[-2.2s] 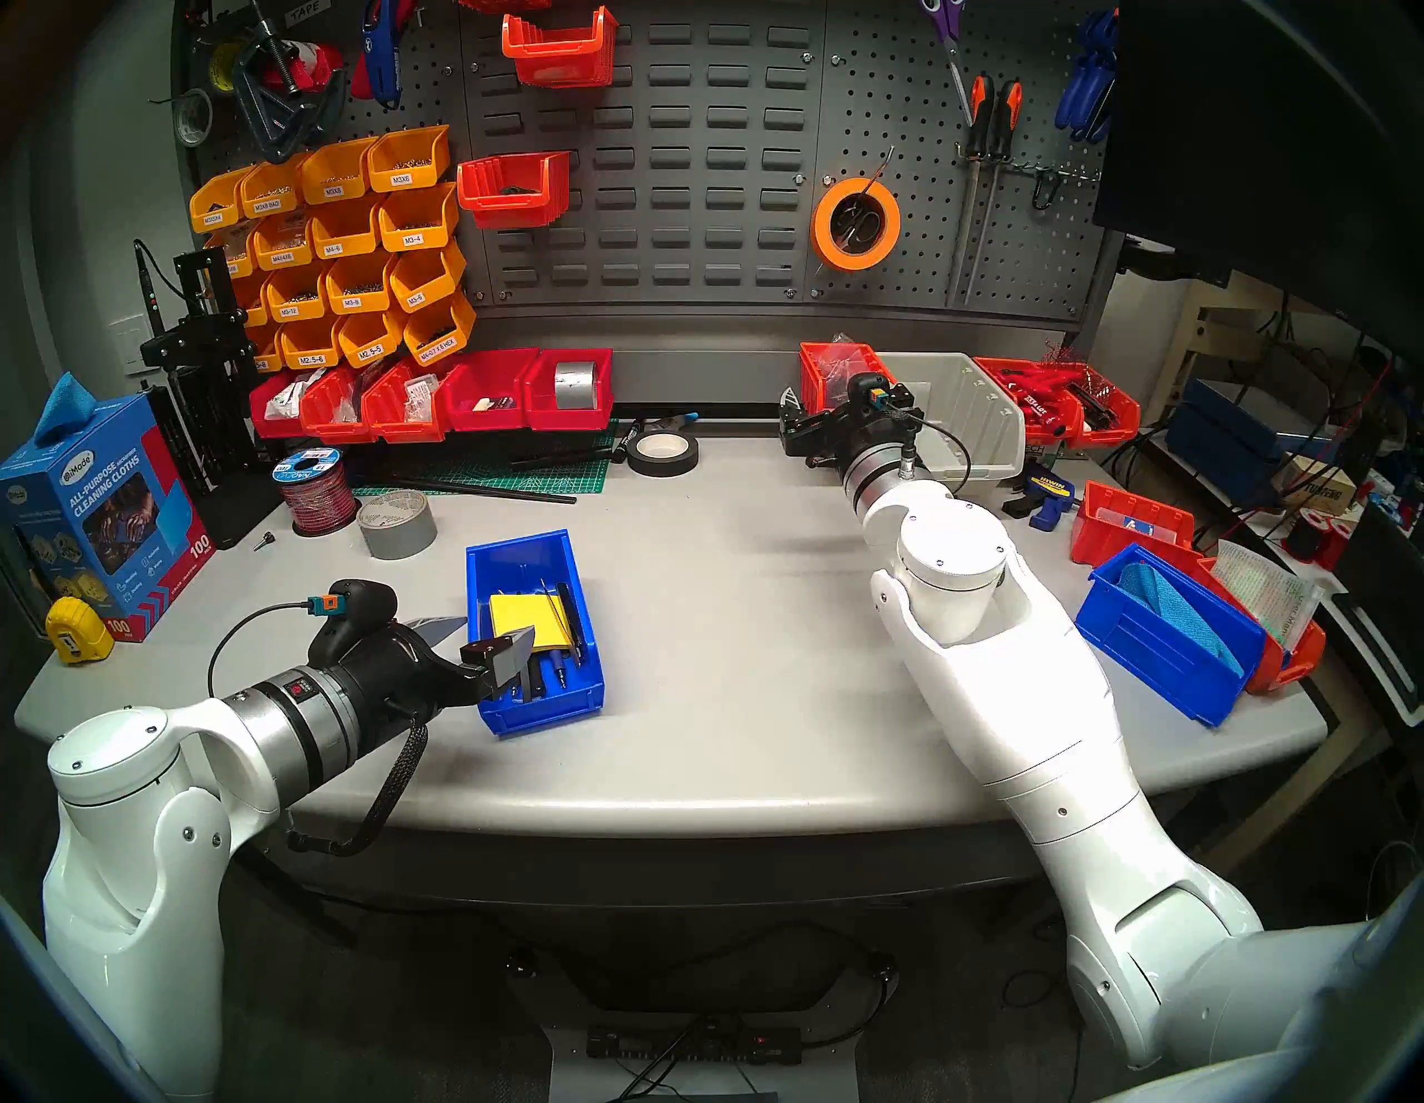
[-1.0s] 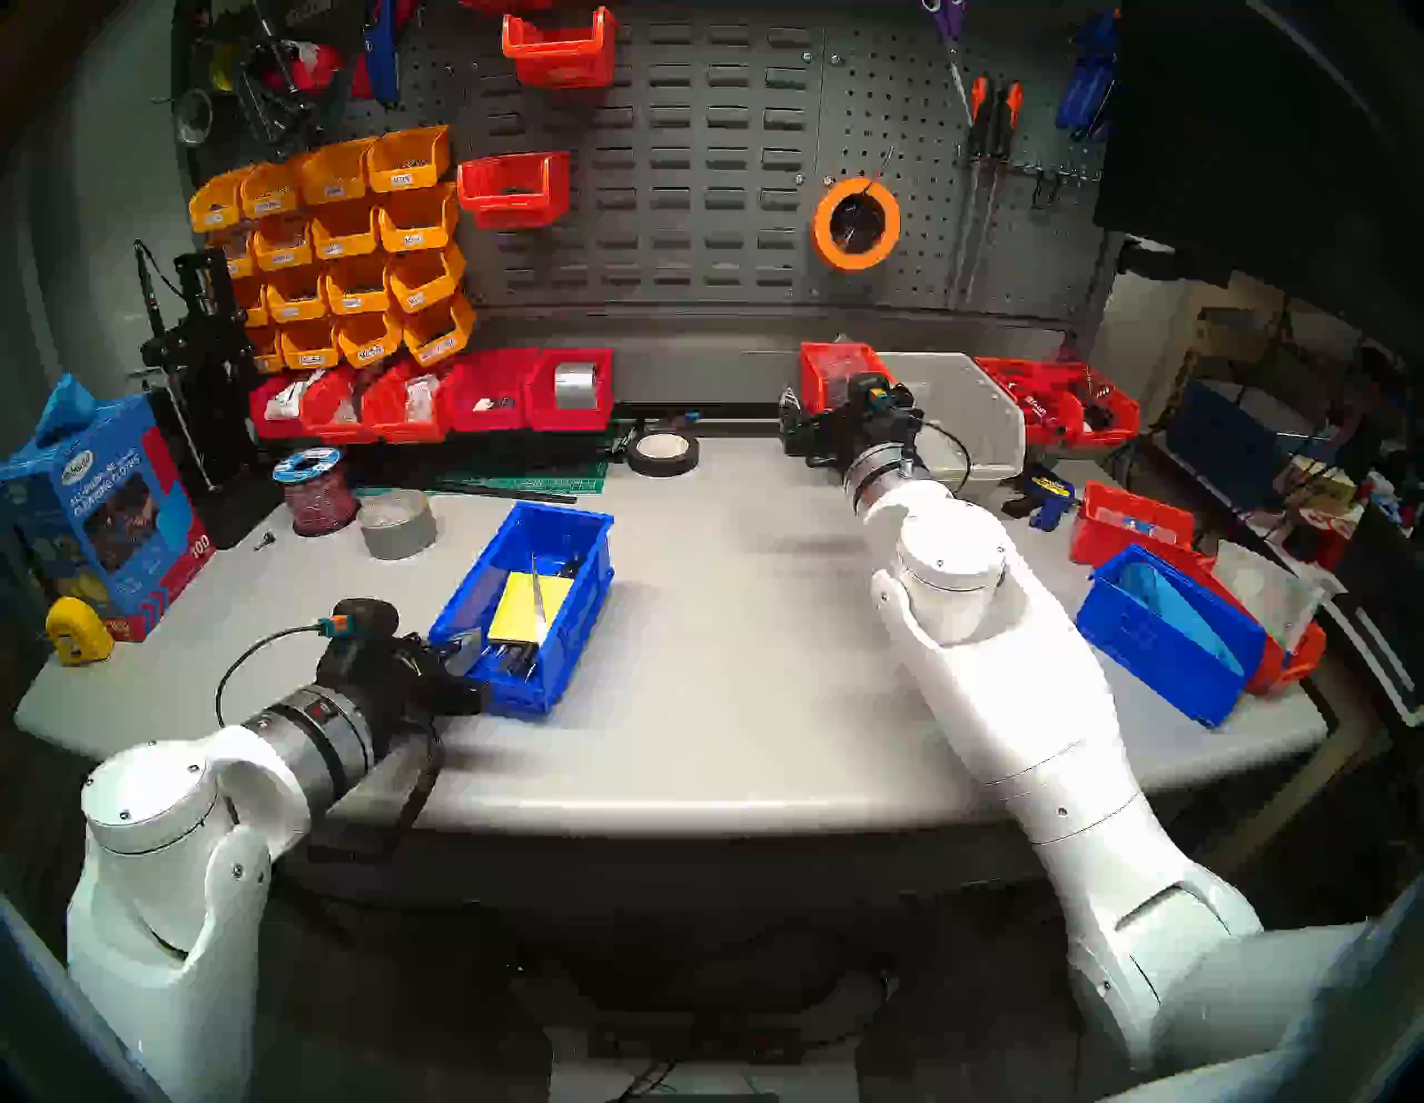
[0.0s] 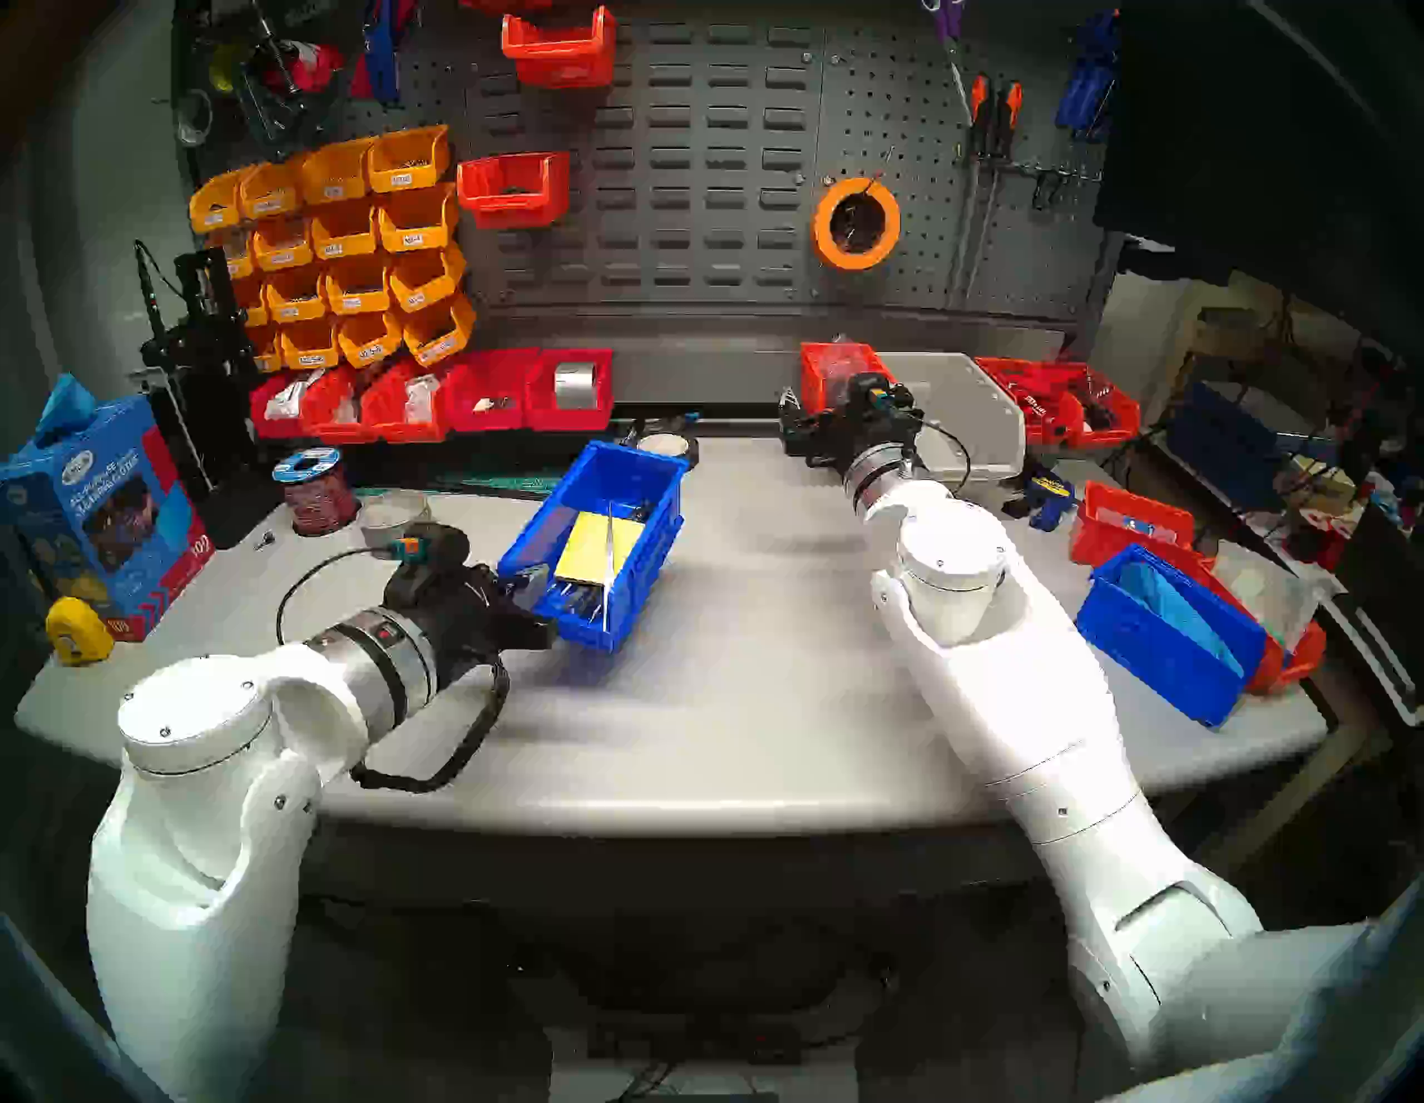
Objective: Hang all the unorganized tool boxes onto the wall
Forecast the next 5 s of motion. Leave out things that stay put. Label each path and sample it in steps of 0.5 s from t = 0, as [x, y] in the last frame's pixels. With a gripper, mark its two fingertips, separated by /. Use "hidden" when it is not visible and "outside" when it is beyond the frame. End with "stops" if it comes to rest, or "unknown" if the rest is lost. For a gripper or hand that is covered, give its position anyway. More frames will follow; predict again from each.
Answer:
blue bin with yellow notepad and pens: [596, 543] [588, 510] [646, 504] [691, 504] [715, 476] [719, 435] [730, 406] [730, 399] [727, 396] stops
robot's left gripper: [514, 570]/[520, 572] [511, 538]/[516, 539] [574, 532]/[580, 533] [629, 533]/[635, 534] [656, 504]/[662, 505] [664, 456]/[670, 457] [683, 430]/[689, 430] [677, 414]/[682, 414] [678, 414]/[683, 414] [683, 408]/[688, 408] [691, 398]/[697, 399]

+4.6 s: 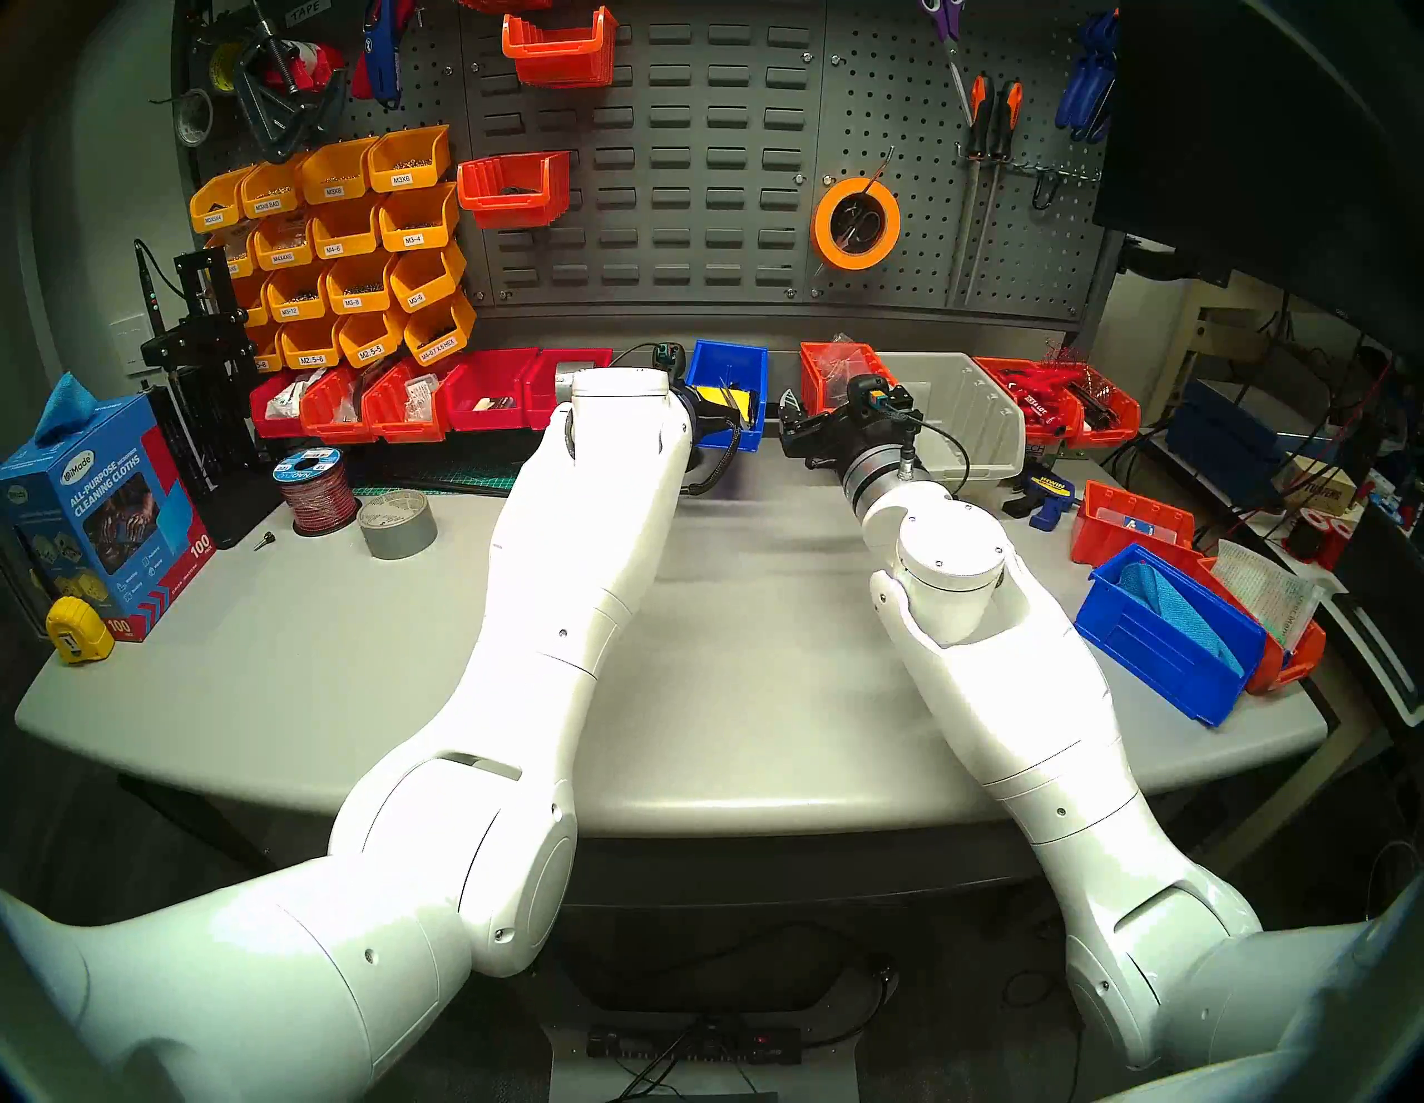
blue bin with yellow notepad and pens: [723, 394] [715, 393] [708, 391] [694, 391] [699, 389] [683, 407] [663, 446] [666, 474] [656, 498] [652, 509] [652, 509]
robot's left gripper: [687, 406]/[692, 406] [690, 397]/[695, 397] [662, 382]/[668, 382] [643, 366]/[652, 366] [644, 364]/[655, 364] [633, 397]/[640, 396] [617, 452]/[624, 452] [614, 483]/[620, 483] [580, 522]/[602, 525] [565, 555]/[588, 560] [527, 582]/[589, 597]

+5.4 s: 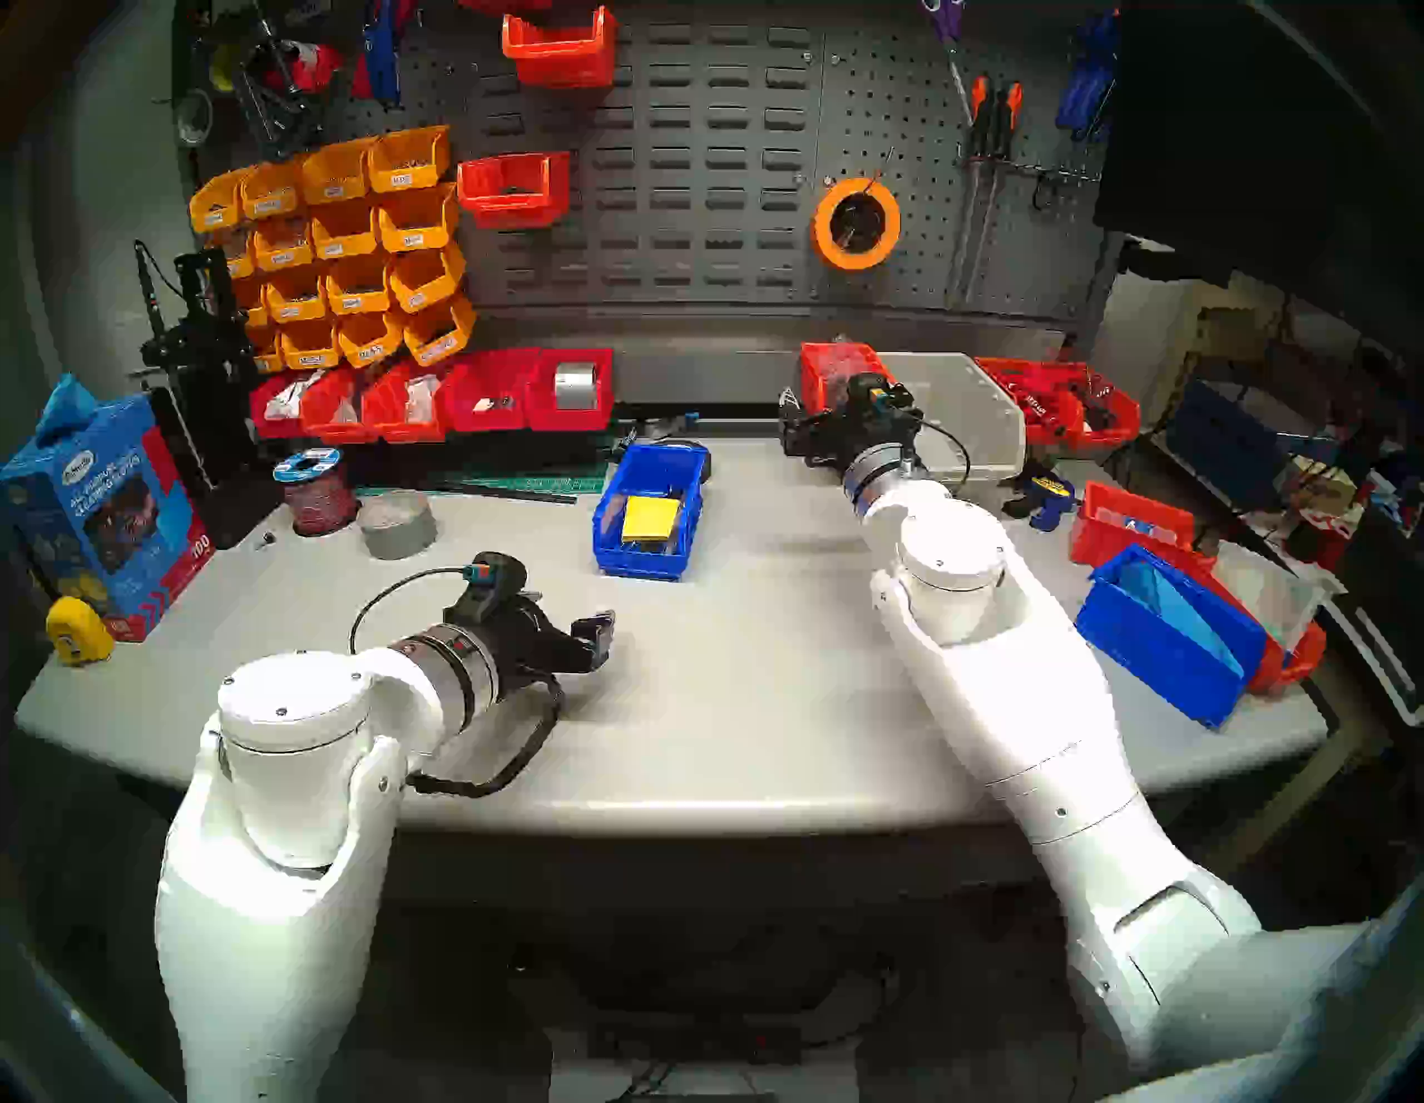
robot's left gripper: [520, 600]/[592, 619] [526, 576]/[598, 597] [541, 572]/[612, 592] [557, 544]/[628, 564] [567, 526]/[636, 547] [565, 514]/[632, 534] [564, 511]/[630, 529] [567, 507]/[632, 523] [597, 509]/[599, 510] [592, 501]/[594, 501] [606, 481]/[609, 481]

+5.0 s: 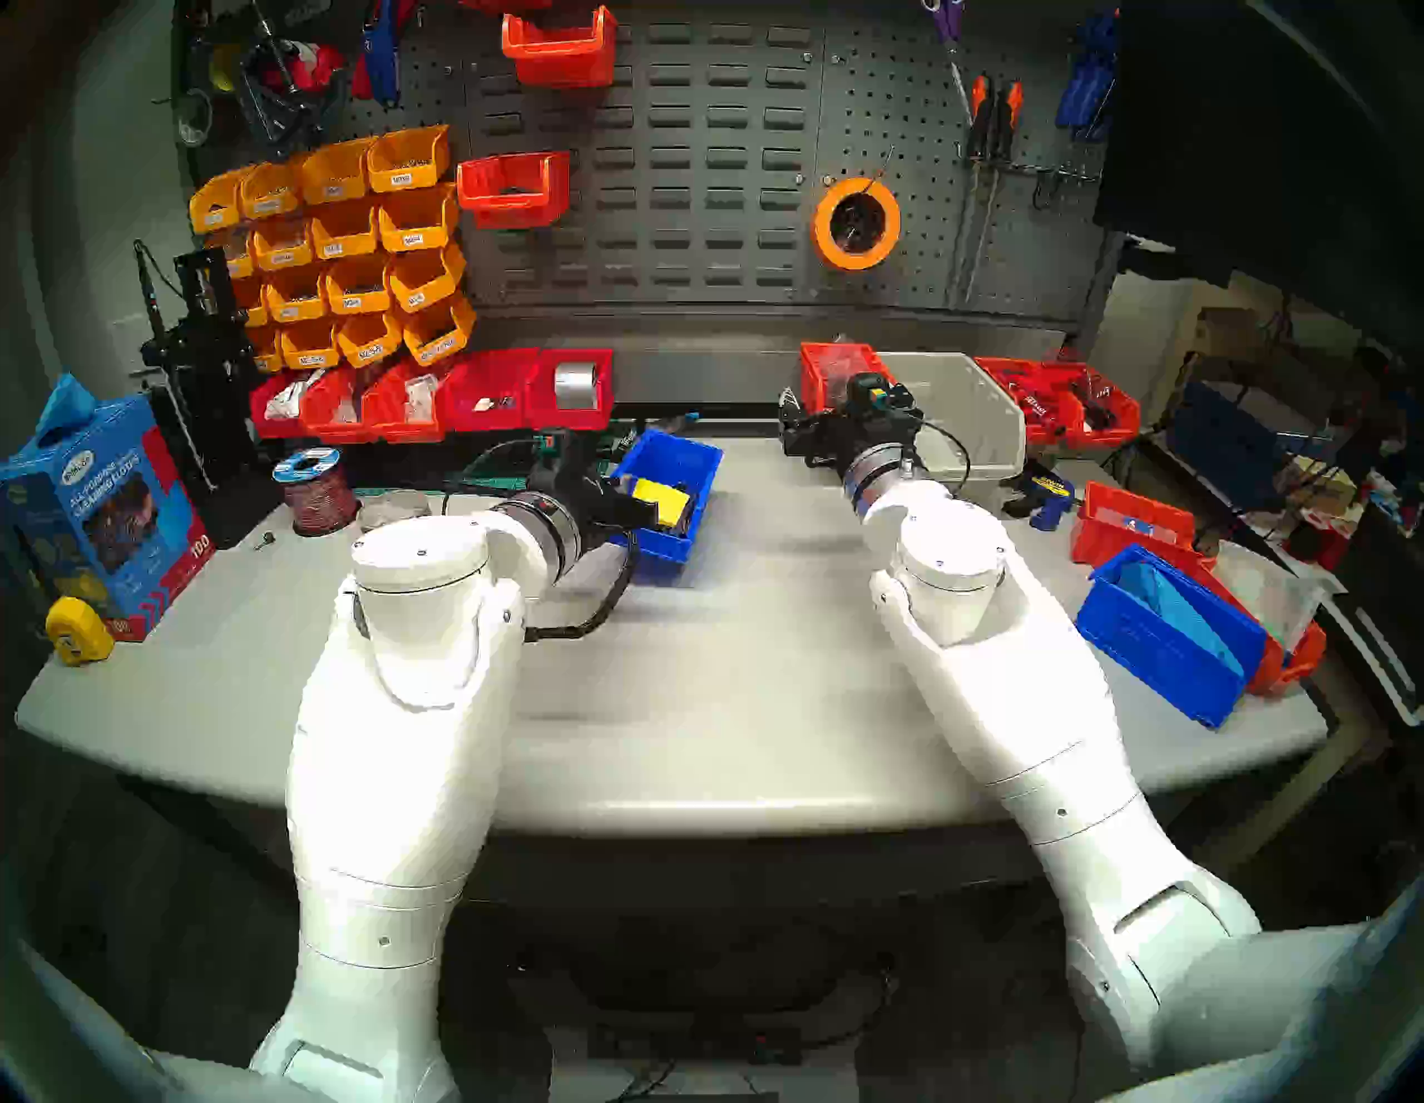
blue bin with yellow notepad and pens: [659, 496] [660, 455] [684, 431] [701, 411] [715, 392] [728, 376] [727, 372] stops
robot's left gripper: [606, 481]/[609, 481] [605, 435]/[608, 435] [641, 409]/[644, 409] [652, 397]/[655, 397] [669, 373]/[672, 373] [688, 347]/[691, 347] [685, 341]/[688, 340] [680, 328]/[683, 327] stops

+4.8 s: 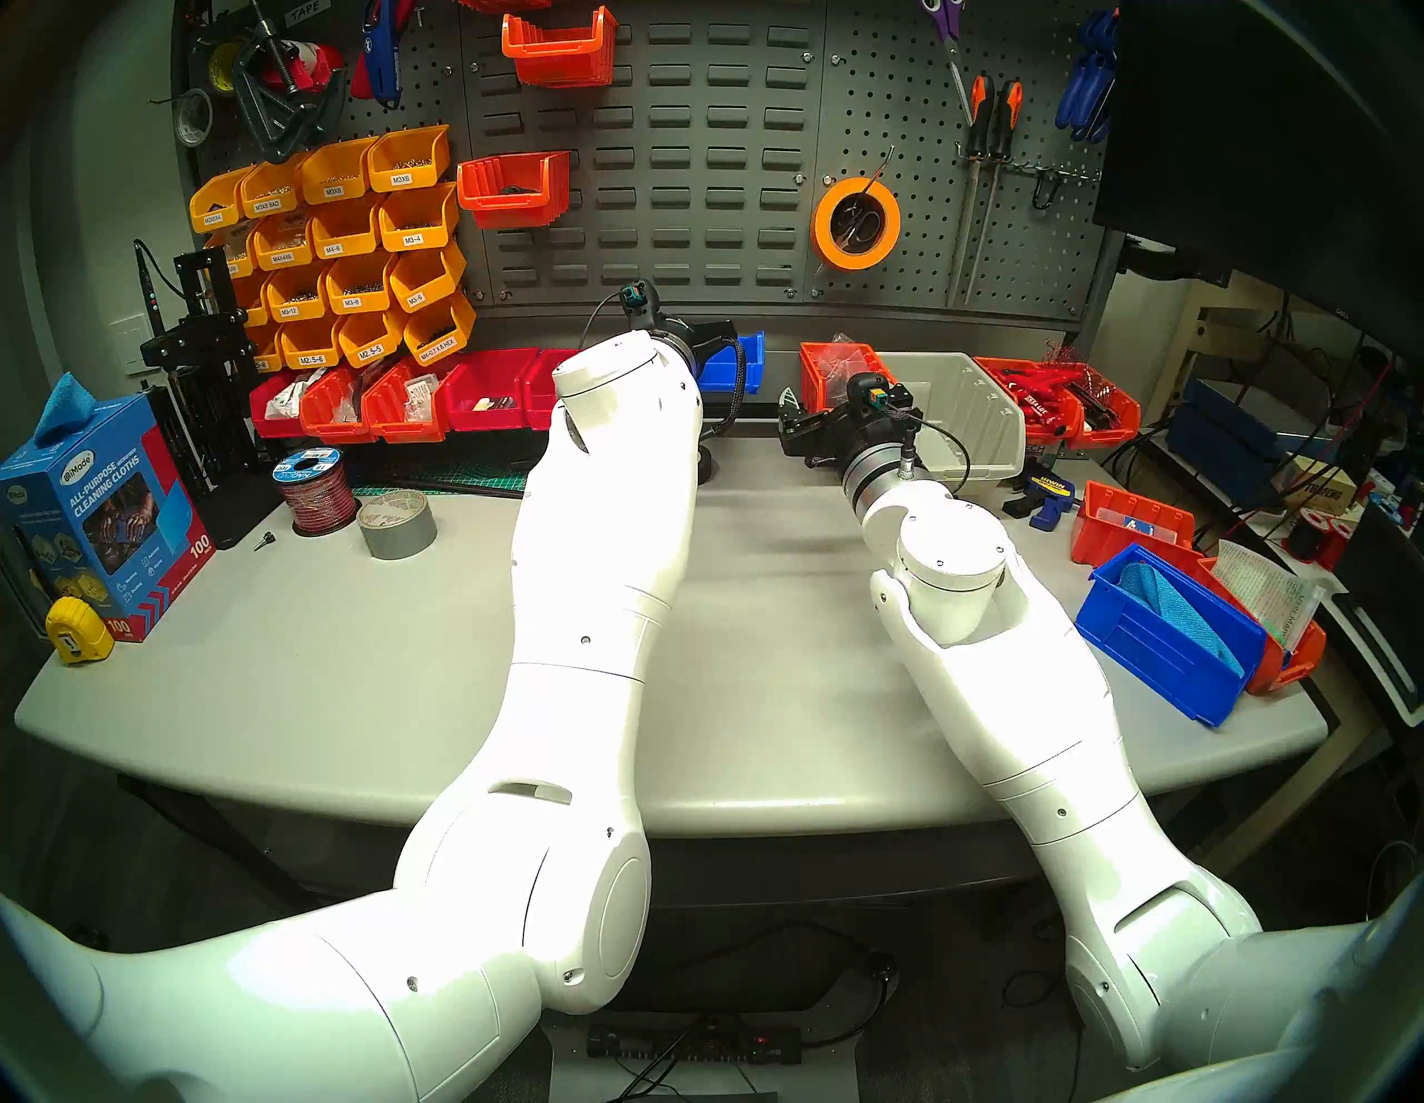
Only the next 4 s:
blue bin with yellow notepad and pens: [716, 367] [715, 374] [714, 382] [716, 387] [719, 393] [721, 396] [721, 396] [721, 396] [703, 396]
robot's left gripper: [680, 334]/[682, 333] [680, 333]/[683, 333] [677, 368]/[679, 367] [675, 376]/[677, 375] [684, 391]/[686, 390] [676, 410]/[687, 408] [657, 416]/[715, 403] [658, 415]/[716, 402] [607, 420]/[668, 407]

